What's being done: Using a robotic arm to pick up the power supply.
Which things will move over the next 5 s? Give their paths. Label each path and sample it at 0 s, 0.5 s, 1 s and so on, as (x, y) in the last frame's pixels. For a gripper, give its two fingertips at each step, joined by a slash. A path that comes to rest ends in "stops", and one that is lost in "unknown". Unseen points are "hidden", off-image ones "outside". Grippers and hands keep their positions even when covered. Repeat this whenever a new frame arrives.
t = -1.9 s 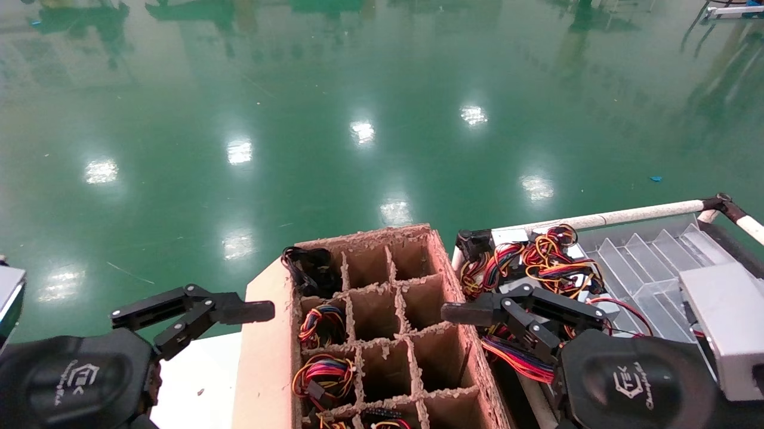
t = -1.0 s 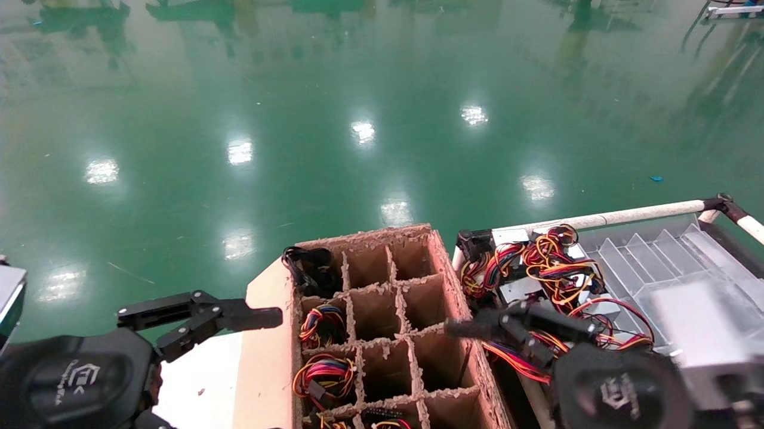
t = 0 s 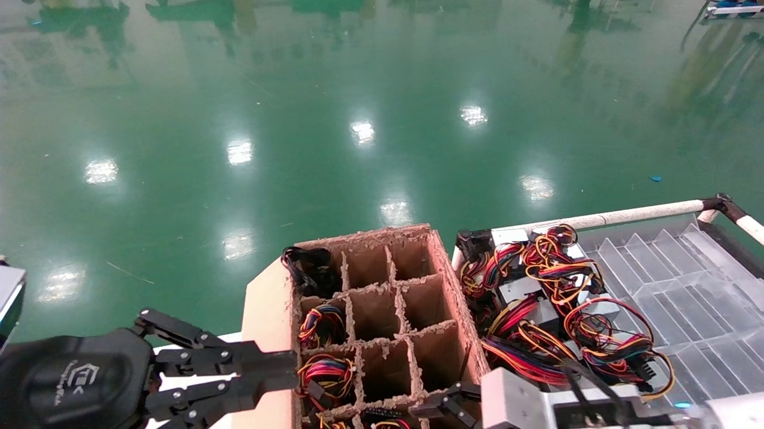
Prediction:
grey power supply with coloured cables: (387, 424) (387, 424) (387, 424) (387, 426) (392, 424) (412, 394) (496, 320) (618, 253) (707, 302) (733, 357) (718, 383)
left gripper: (297, 360)/(298, 379) (297, 355)/(298, 383) (290, 332)/(291, 414) (280, 317)/(277, 428) (274, 312)/(268, 428) stops
right gripper: (408, 410)/(415, 428) (402, 414)/(408, 428) (410, 425)/(414, 428) (417, 428)/(420, 428) (414, 415)/(415, 422) (432, 339)/(432, 351) (533, 224)/(533, 236) (684, 130)/(683, 143) outside outside (759, 330)/(759, 342)

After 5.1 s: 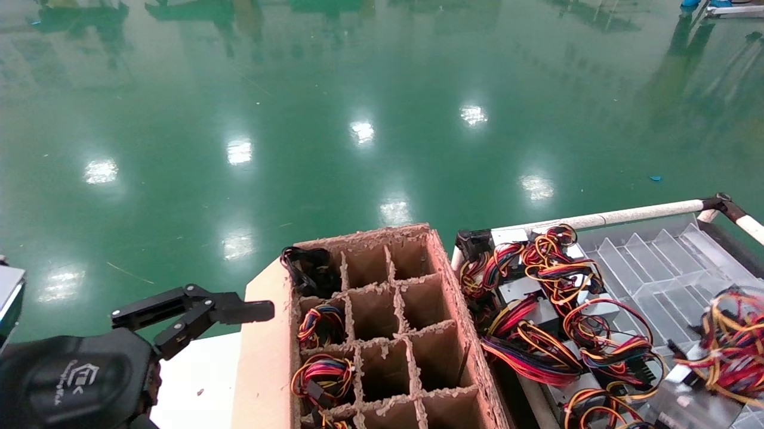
grey power supply with coloured cables: (712, 384) (685, 396) (704, 403) (709, 403) (724, 410) (718, 422) hidden hidden hidden (738, 417) (730, 421)
right gripper: (759, 330)/(759, 342) (729, 348)/(732, 360) (754, 366)/(757, 378) (756, 368)/(759, 380) outside outside outside outside outside outside outside

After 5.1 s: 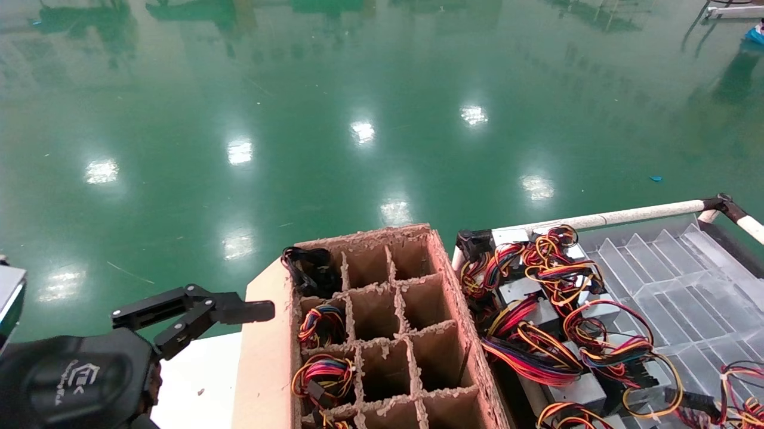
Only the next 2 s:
right gripper: outside outside outside (672, 313)/(665, 405) (596, 305)/(586, 405)

